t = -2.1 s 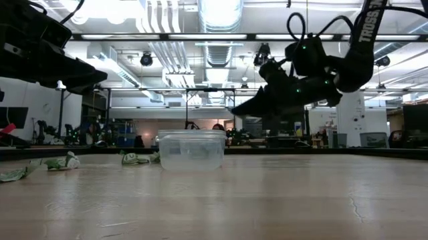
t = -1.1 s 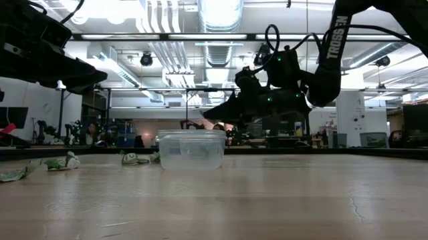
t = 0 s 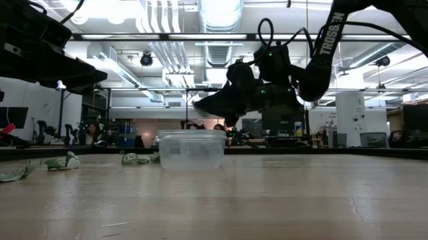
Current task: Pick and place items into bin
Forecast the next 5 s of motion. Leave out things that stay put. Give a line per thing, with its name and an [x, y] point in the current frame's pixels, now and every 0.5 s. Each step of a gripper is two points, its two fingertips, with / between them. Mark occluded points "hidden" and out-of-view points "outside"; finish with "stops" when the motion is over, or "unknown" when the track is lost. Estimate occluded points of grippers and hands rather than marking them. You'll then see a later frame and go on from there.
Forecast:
robot's left gripper: [103, 81]/[92, 77] [103, 81]/[92, 77] [103, 81]/[92, 77] [104, 76]/[94, 71] [104, 76]/[94, 71] [105, 75]/[94, 70] [105, 72]/[95, 67] [106, 70]/[96, 66] [108, 57]/[98, 51] [108, 59]/[98, 52] [113, 68]/[104, 61]
robot's right gripper: [197, 104]/[197, 106] [190, 95]/[190, 102] [177, 82]/[178, 93] [175, 95]/[177, 107] [204, 71]/[207, 80] [263, 66]/[262, 76] [286, 59]/[282, 69] [308, 43]/[301, 55] [327, 44]/[317, 54] [334, 43]/[322, 53] [333, 64]/[325, 71]

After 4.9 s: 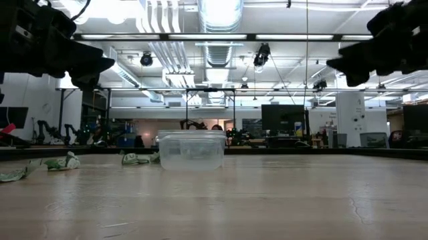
flattened crumpled dollar bill: [16, 173] [16, 173] [16, 173] [16, 173] [16, 173] [16, 173] [16, 173] [17, 173] [19, 174] [47, 171] [157, 89]
robot's left gripper: [112, 68]/[102, 61] [120, 73]/[112, 67] [128, 90]/[120, 83] [131, 103]/[124, 96] [131, 91]/[119, 83] [130, 100]/[117, 93] [85, 106]/[66, 100] [38, 119]/[9, 111] [27, 186]/outside [47, 165]/[46, 165] [159, 75]/[159, 75]
robot's right gripper: [337, 54]/[326, 63] [334, 71]/[327, 76] stops

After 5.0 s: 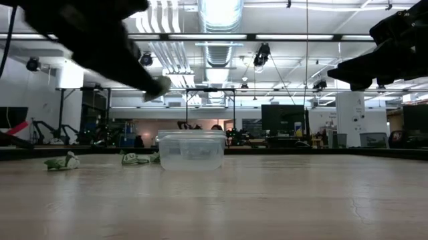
flattened crumpled dollar bill: [157, 89] [196, 87] [192, 91] [194, 101] [195, 103] [194, 104] [193, 127] [193, 154] stops
robot's left gripper: [159, 75]/[159, 75] [204, 74]/[204, 74] [191, 88]/[191, 88] [195, 102]/[195, 102] [195, 100]/[195, 100] [196, 100]/[197, 99] [194, 101]/[199, 98] [194, 96]/[200, 91] [174, 88]/[176, 81] [125, 101]/[121, 89] [93, 122]/[92, 109]

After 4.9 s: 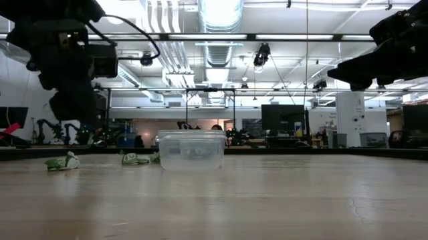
crumpled dollar bill: [63, 162] [63, 162] [63, 162] [63, 162] [63, 162] [63, 162] [81, 154] [153, 105] [207, 95] [211, 113] [205, 121]
robot's left gripper: [101, 117]/[100, 103] [90, 114]/[89, 103] [75, 139]/[74, 134] [71, 146]/[70, 143] [71, 150]/[70, 147] [68, 160]/[66, 158] [66, 160]/[66, 160] [151, 106]/[151, 106] [212, 85]/[212, 85] [209, 112]/[209, 112] [207, 113]/[208, 113]

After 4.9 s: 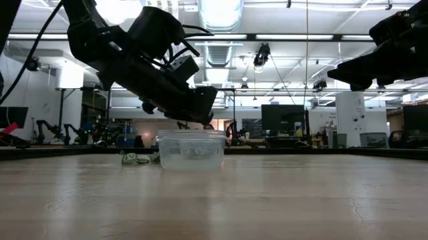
crumpled dollar bill: [205, 119] [202, 130] [200, 142] [197, 151] stops
robot's left gripper: [207, 113]/[207, 113] [206, 113]/[208, 113] [208, 101]/[210, 102] [191, 72]/[192, 73] [187, 64]/[189, 64] [187, 63]/[189, 64] [187, 66]/[188, 66] [187, 66]/[188, 66] [188, 65]/[189, 66] [185, 63]/[195, 63] [184, 63]/[197, 63]

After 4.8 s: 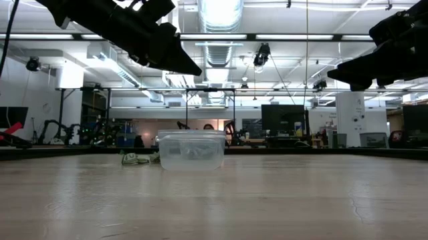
crumpled dollar bill: [134, 159] [134, 159] [134, 159] [134, 159] [134, 159] [134, 159] [134, 159] [134, 159] [146, 139] [183, 110] [191, 118]
robot's left gripper: [184, 63]/[197, 63] [185, 72]/[194, 70] [157, 95]/[164, 91] [142, 113]/[150, 111] [138, 140]/[144, 145] [133, 153]/[139, 158] [132, 161]/[140, 163] [136, 160]/[138, 161] [150, 135]/[150, 135] [190, 103]/[190, 103] [199, 87]/[199, 87]

